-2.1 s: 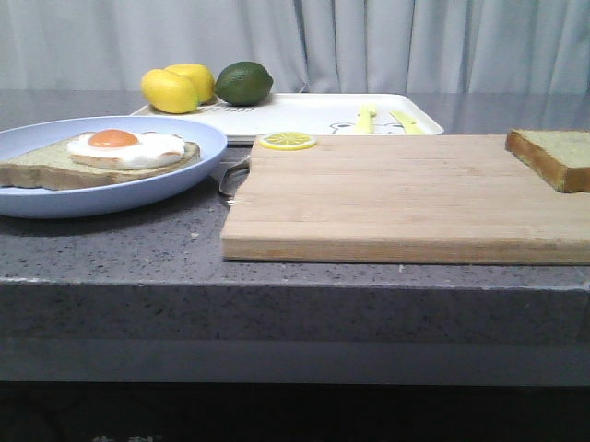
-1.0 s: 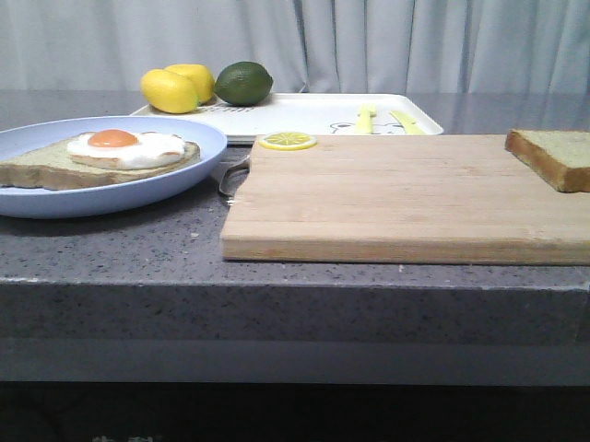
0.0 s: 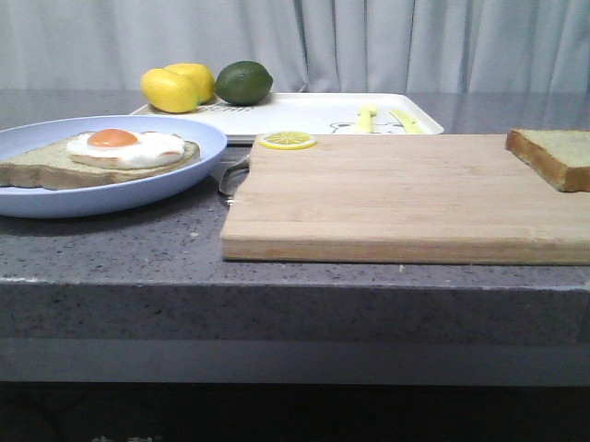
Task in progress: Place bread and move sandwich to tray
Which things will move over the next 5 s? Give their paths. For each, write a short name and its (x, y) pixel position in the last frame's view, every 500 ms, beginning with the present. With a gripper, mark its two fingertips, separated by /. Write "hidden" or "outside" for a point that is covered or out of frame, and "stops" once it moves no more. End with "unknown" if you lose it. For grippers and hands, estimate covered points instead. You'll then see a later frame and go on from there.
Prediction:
plain bread slice: (570, 160) (570, 160) (570, 160) (571, 151) (572, 141) (572, 131) (334, 79) (132, 58) (80, 111) (80, 121) (84, 127)
robot's right gripper: outside outside outside outside outside outside outside (180, 27)/(188, 40) (144, 67)/(159, 91) (156, 52)/(179, 87) outside

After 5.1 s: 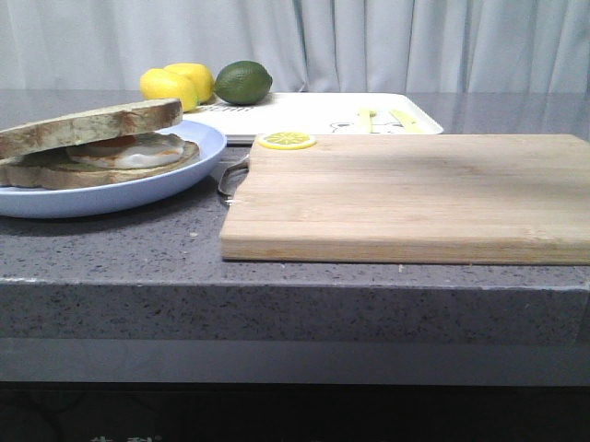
plain bread slice: (85, 128) (85, 129) (85, 129) (85, 129) (85, 129) (85, 129) (75, 119) (75, 93) (152, 28) (251, 55) (257, 74)
light blue plate: (88, 168) (88, 168) (88, 168) (88, 168) (88, 168) (88, 168) (77, 161) (76, 137) (157, 65) (252, 85) (259, 102)
toasted bread slice: (95, 165) (95, 165) (95, 165) (95, 165) (95, 165) (95, 165) (85, 160) (85, 139) (164, 66) (256, 84) (264, 100)
fried egg: (126, 149) (126, 149) (126, 149) (126, 149) (126, 149) (126, 149) (111, 148) (108, 131) (190, 61) (277, 80) (282, 94)
robot's left gripper: outside outside outside outside outside outside outside outside (98, 27)/(101, 25) (192, 69)/(194, 68) (201, 102)/(203, 101)

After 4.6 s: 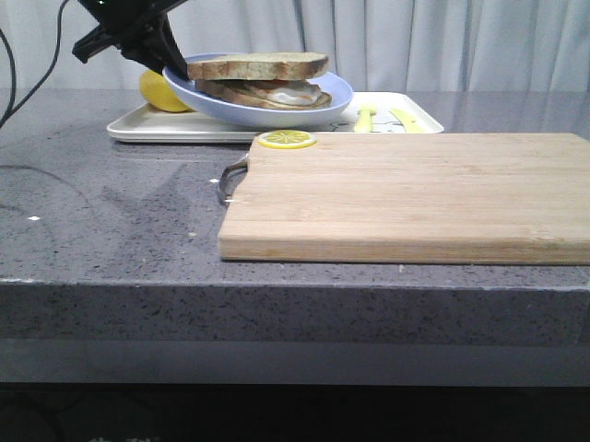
plain bread slice: (257, 66) (256, 77) (261, 82) stops
light blue plate: (258, 94) (260, 105) (264, 110) stops
toasted bread slice: (263, 96) (265, 102) (266, 108) stops
robot's left gripper: (197, 83)/(200, 82) (203, 106)/(205, 104) (195, 92)/(218, 79) (194, 55)/(214, 42) outside outside outside outside outside outside outside

